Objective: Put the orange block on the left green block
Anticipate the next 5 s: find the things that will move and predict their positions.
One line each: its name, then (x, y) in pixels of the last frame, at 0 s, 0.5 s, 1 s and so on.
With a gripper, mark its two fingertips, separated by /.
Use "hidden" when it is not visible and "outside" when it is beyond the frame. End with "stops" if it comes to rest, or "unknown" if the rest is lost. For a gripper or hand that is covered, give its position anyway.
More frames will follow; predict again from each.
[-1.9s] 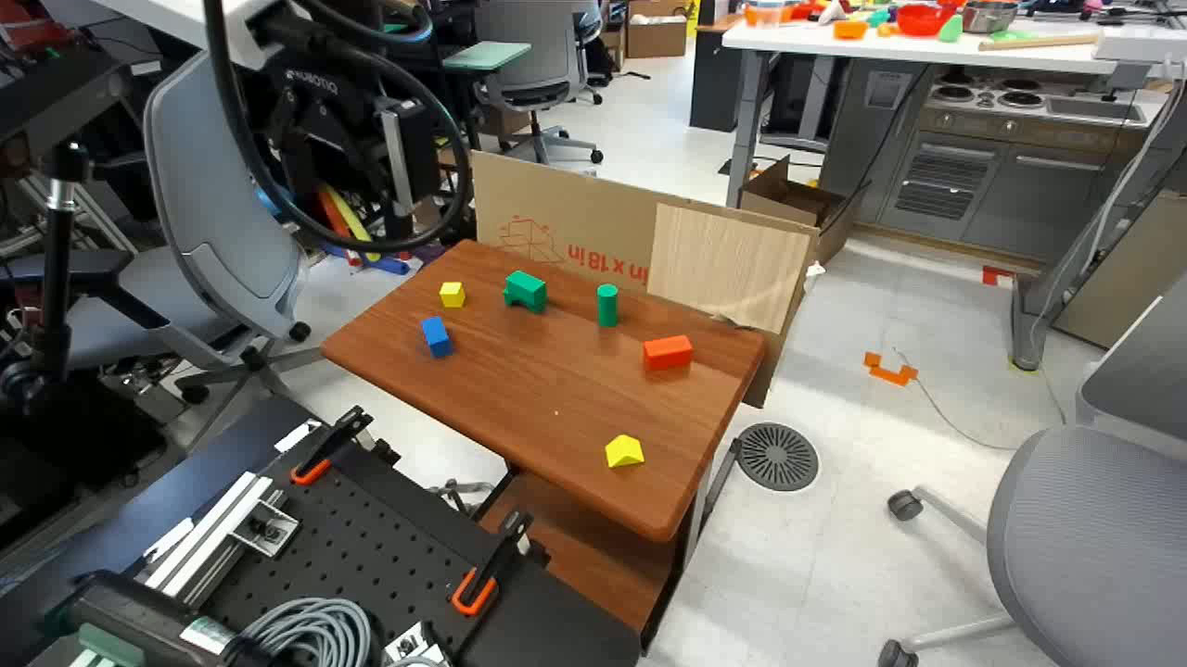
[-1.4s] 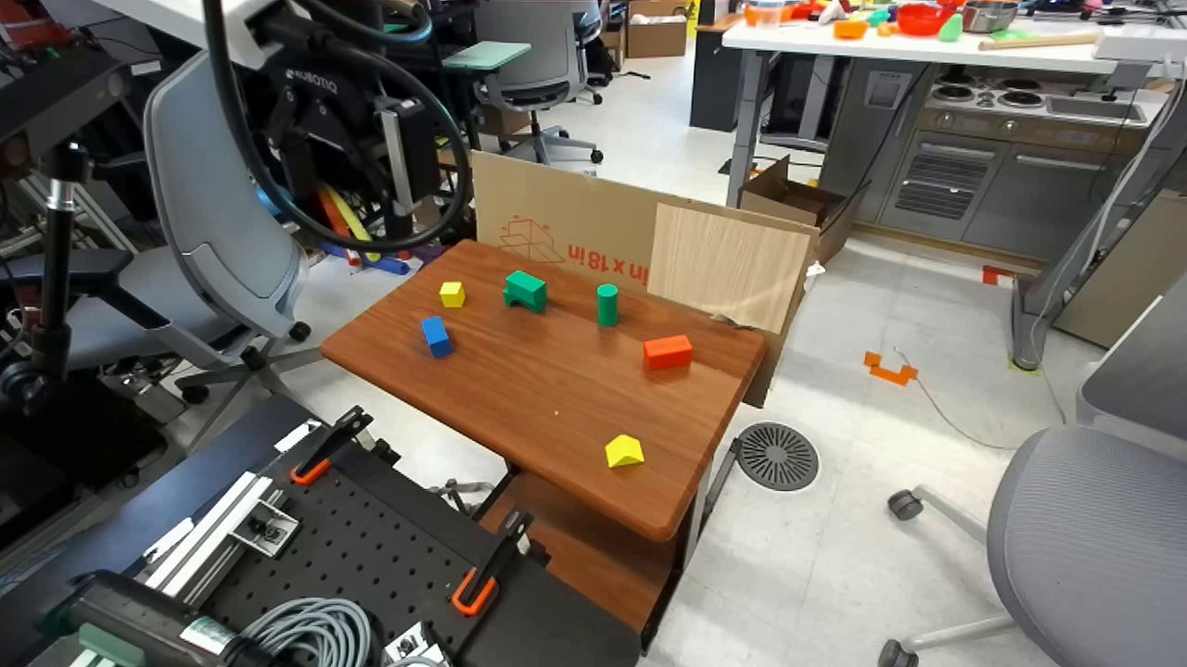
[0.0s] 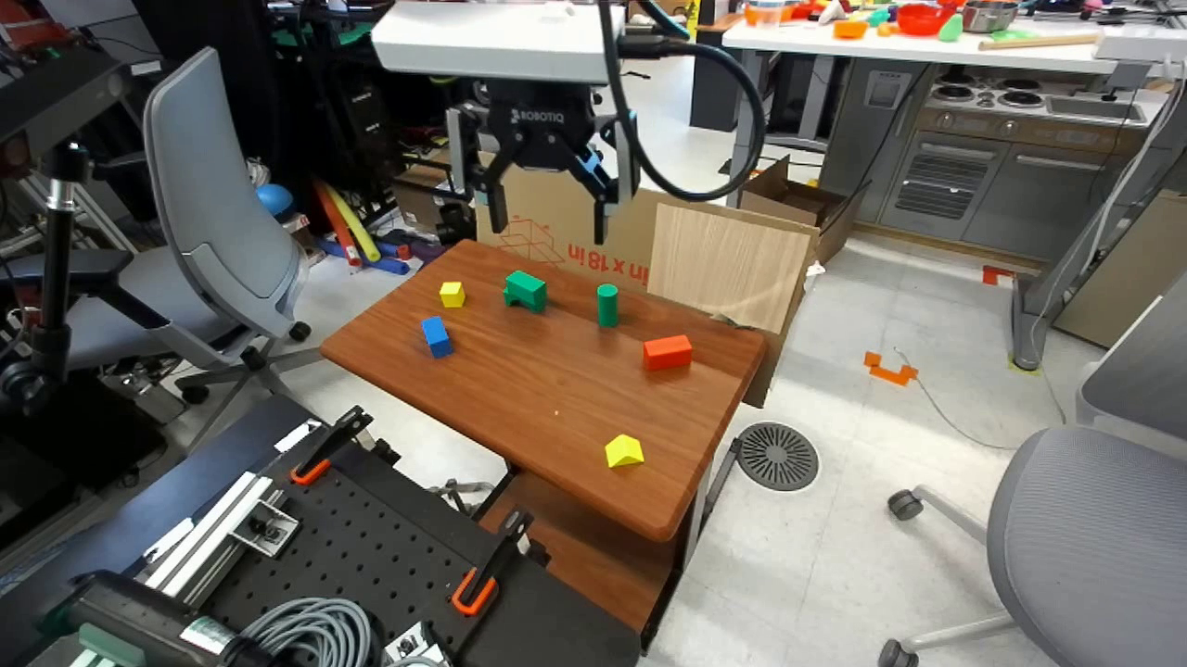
gripper: (598, 242)/(506, 232) (688, 235)/(600, 228) (721, 247)/(641, 241) (725, 270)/(649, 265) (727, 304)/(655, 302) (713, 307)/(645, 315) (693, 298)/(631, 312) (699, 330)/(638, 344) (700, 347)/(640, 358) (696, 350)/(651, 358) (697, 337)/(656, 344)

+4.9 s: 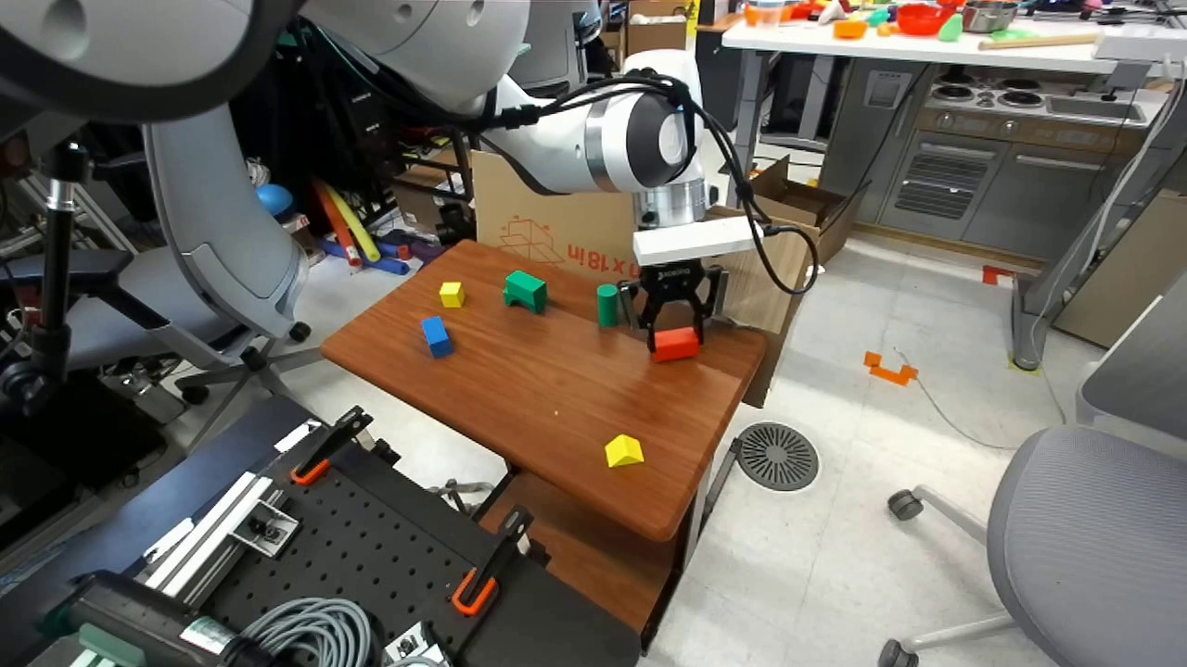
orange rectangular block: (675, 345) (628, 274) (581, 204) (543, 222) (516, 245) (506, 268) (506, 273) (507, 265) (521, 269) stops
gripper: (697, 343)/(655, 351) (670, 246)/(622, 245) (602, 212)/(563, 200) (557, 230)/(528, 216) (522, 255)/(494, 242) (519, 276)/(492, 263) (521, 283)/(494, 270) (521, 271)/(493, 260) (534, 272)/(505, 263) stops

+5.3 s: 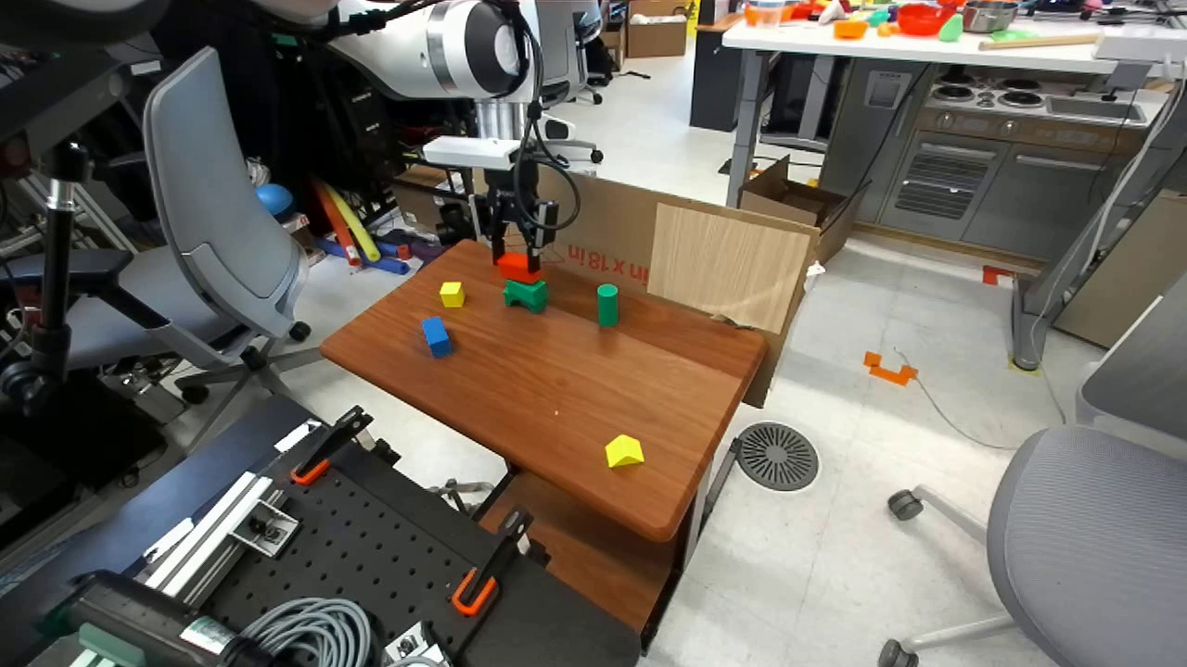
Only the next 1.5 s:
gripper: (533, 270)/(502, 264) (541, 269)/(500, 261) (542, 249)/(496, 242) (518, 186)/(468, 179)

